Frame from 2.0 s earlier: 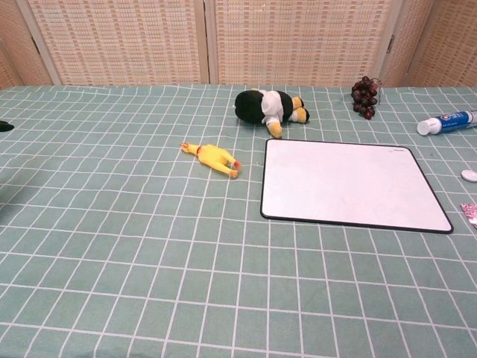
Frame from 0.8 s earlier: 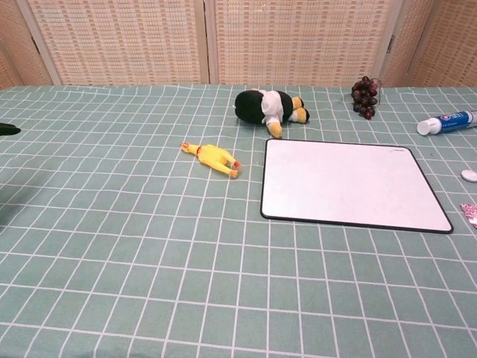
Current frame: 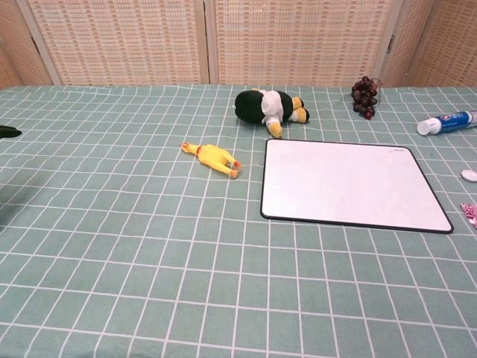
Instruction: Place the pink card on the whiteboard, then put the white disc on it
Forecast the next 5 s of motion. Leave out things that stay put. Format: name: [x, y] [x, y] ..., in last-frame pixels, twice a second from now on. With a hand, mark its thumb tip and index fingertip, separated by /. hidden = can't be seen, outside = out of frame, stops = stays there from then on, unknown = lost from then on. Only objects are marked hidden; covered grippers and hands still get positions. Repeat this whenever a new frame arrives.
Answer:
pink patterned card: [476, 216] [476, 216] [476, 216] [476, 216] [476, 216] [476, 216] [476, 216] [476, 216] [476, 216] [475, 213] [434, 179]
robot's right hand: outside outside outside outside outside outside outside outside outside outside [449, 144]

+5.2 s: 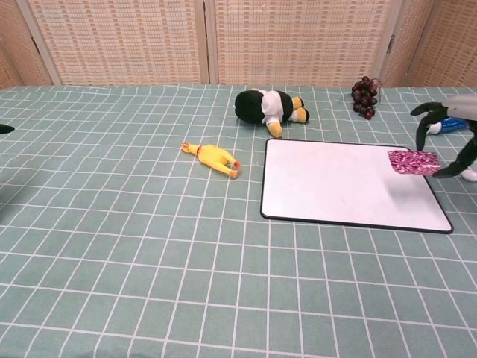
pink patterned card: [414, 163] [361, 166] [349, 176] stops
white disc: [470, 175] [470, 175] [470, 175] [470, 175] [470, 175] [470, 175] [470, 175] [470, 175] [470, 175] [470, 175] [449, 170]
right robot hand: [434, 175]/[420, 149] [377, 178]/[367, 154] [369, 181]/[356, 153] [436, 168]/[423, 142] outside [476, 177]/[476, 159] [476, 178]/[473, 160] [473, 179]/[468, 163] [470, 181]/[468, 167] [469, 184]/[466, 169] [449, 178]/[446, 164]

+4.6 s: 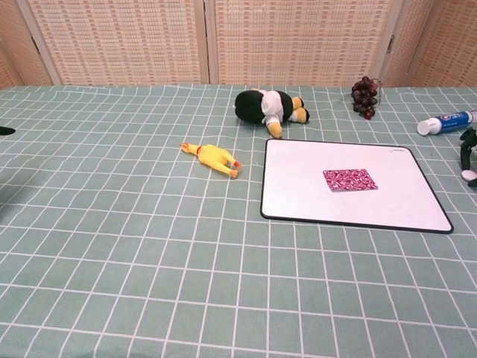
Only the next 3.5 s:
white disc: [470, 175] [444, 168] [399, 158] [364, 177] [361, 171] [354, 175] stops
left robot hand: [0, 133]/[16, 131] [0, 133]/[16, 131] [0, 132]/[13, 128] [0, 128]/[7, 125] [0, 128]/[8, 125] [0, 128]/[7, 125] stops
right robot hand: [469, 184]/[466, 170] [444, 177]/[441, 163] [398, 168]/[394, 152] [364, 186]/[359, 171] [361, 179]/[357, 164] [358, 181]/[349, 166] [364, 169]/[348, 142] [458, 131]/[442, 81]

